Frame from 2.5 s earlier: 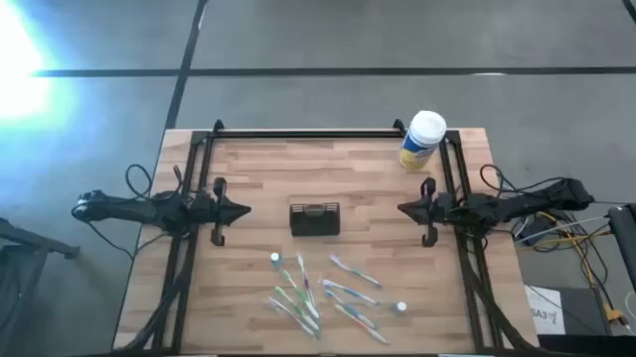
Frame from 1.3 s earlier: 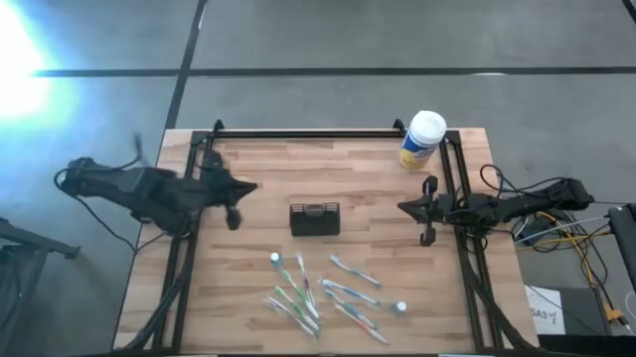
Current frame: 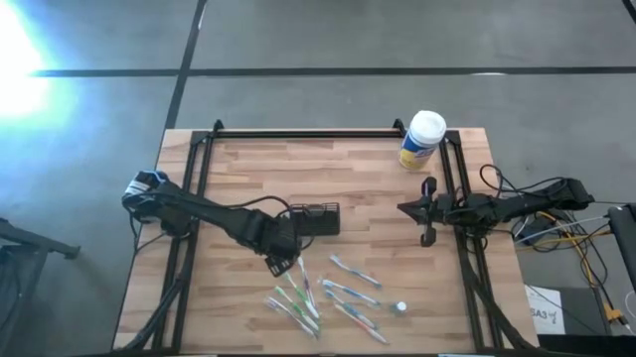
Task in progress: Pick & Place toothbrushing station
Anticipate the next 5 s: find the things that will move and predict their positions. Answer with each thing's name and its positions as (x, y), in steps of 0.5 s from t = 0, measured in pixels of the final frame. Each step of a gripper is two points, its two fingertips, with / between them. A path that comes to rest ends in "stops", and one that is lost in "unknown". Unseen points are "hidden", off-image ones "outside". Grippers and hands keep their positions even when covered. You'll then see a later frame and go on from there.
small teal mouthwash bottle: hidden hidden hidden hidden hidden hidden hidden hidden (259, 241) (263, 232) (274, 220)
robot's left gripper: (270, 239)/(278, 253) (272, 248)/(279, 262) (272, 251)/(279, 265) (275, 251)/(281, 265) (276, 252)/(281, 264) (278, 255)/(283, 266) (279, 257)/(281, 263) (276, 240)/(276, 247) (248, 232)/(248, 238) (253, 225)/(253, 231) (285, 204)/(285, 212)

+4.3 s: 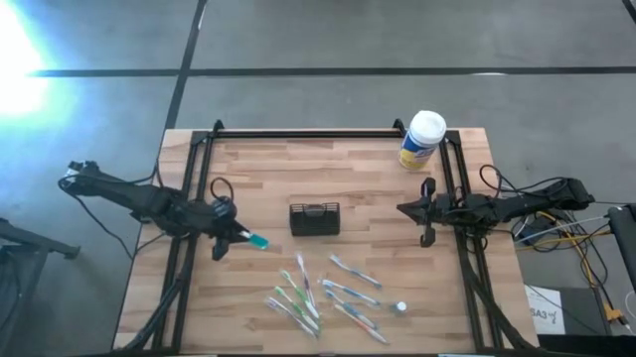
small teal mouthwash bottle: (255, 240) (274, 220) hidden hidden hidden hidden hidden hidden hidden hidden hidden
robot's left gripper: (248, 231)/(248, 237) (267, 210)/(268, 217) (305, 207)/(304, 214) (309, 208)/(308, 215) (312, 215)/(310, 221) (313, 218)/(312, 224) (315, 218)/(313, 225) (315, 215)/(314, 221) (314, 214)/(313, 221) (314, 216)/(313, 222) (317, 212)/(315, 222)

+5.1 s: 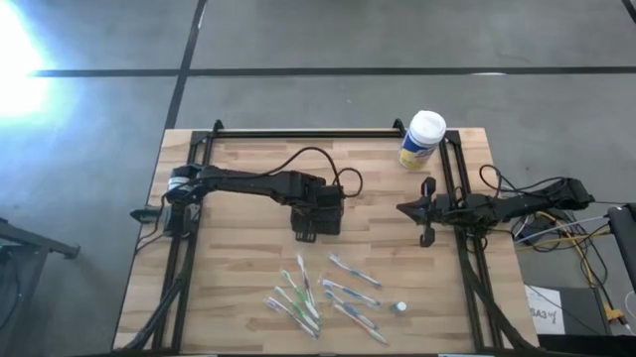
robot's left gripper: (318, 211)/(316, 221) (318, 206)/(316, 217) (285, 176)/(288, 182) (274, 201)/(274, 201) (282, 211)/(282, 211) (293, 219)/(293, 219) (298, 224)/(298, 224) (298, 228)/(298, 229) (298, 231)/(298, 231) (286, 222)/(286, 222) (275, 233)/(275, 233)
robot's right gripper: (396, 207)/(396, 207) (396, 207)/(396, 207) (396, 208)/(396, 207) (383, 217)/(383, 217) (348, 238)/(348, 238) (334, 242)/(334, 242) (337, 231)/(337, 231) (338, 229)/(338, 229) (339, 228)/(339, 228) (337, 234)/(337, 234) (350, 243)/(350, 243)

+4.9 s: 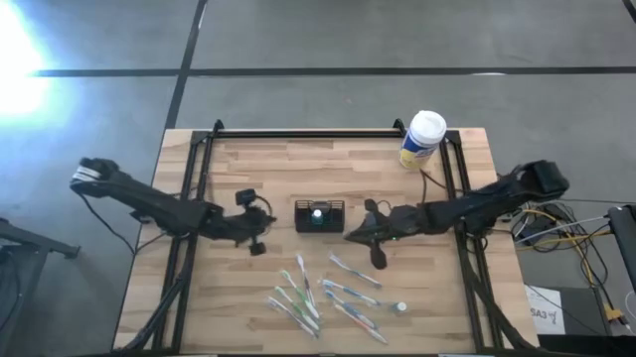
robot's left gripper: (277, 221)/(277, 221) (261, 227)/(261, 227) (257, 221)/(257, 221) (257, 225)/(257, 225) stops
robot's right gripper: (345, 240)/(345, 240) (383, 243)/(383, 243) (410, 268)/(411, 268) (396, 314)/(399, 303) (397, 317)/(403, 301) (398, 315)/(407, 301) (400, 312)/(408, 299) (398, 315)/(407, 302) (399, 313)/(406, 302) (399, 309)/(402, 304) (381, 267)/(383, 262)

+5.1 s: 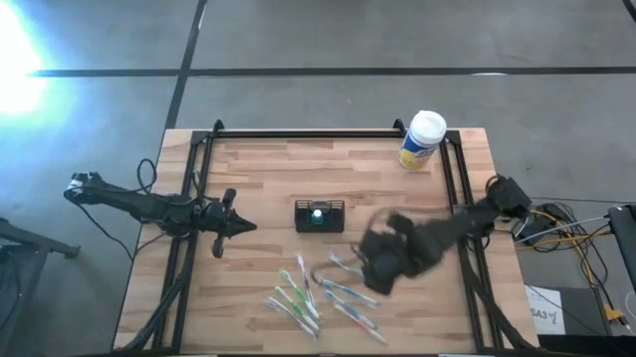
robot's right gripper: (372, 254)/(374, 248) (339, 205)/(339, 199) (332, 212)/(332, 206) (326, 213)/(325, 207) (326, 218)/(325, 213) (324, 220)/(323, 215) (325, 222)/(325, 217) (325, 224)/(323, 214) (327, 220)/(325, 211) (314, 213)/(312, 207) (351, 225)/(351, 225)

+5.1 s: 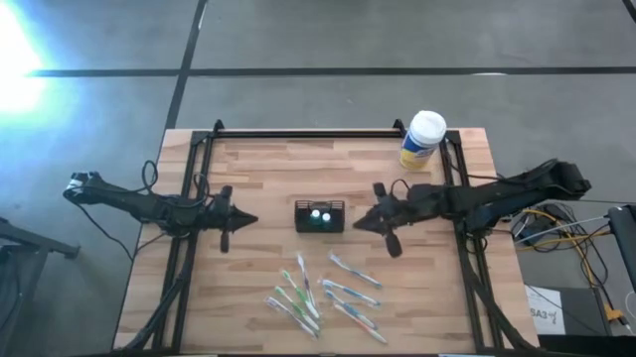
blue and white toothbrush: (355, 272) (355, 272) (355, 272) (355, 272) (355, 272) (355, 270) (356, 265) (352, 239) (347, 214) (343, 198) (339, 193)
robot's right gripper: (353, 228)/(353, 227) (361, 237)/(361, 237) (352, 258)/(352, 254) (339, 269)/(341, 257) (342, 269)/(345, 257) (342, 266)/(343, 262) (340, 264)/(340, 263) (333, 264)/(333, 263) (333, 228)/(333, 227) (347, 188)/(347, 188) (336, 189)/(336, 188)

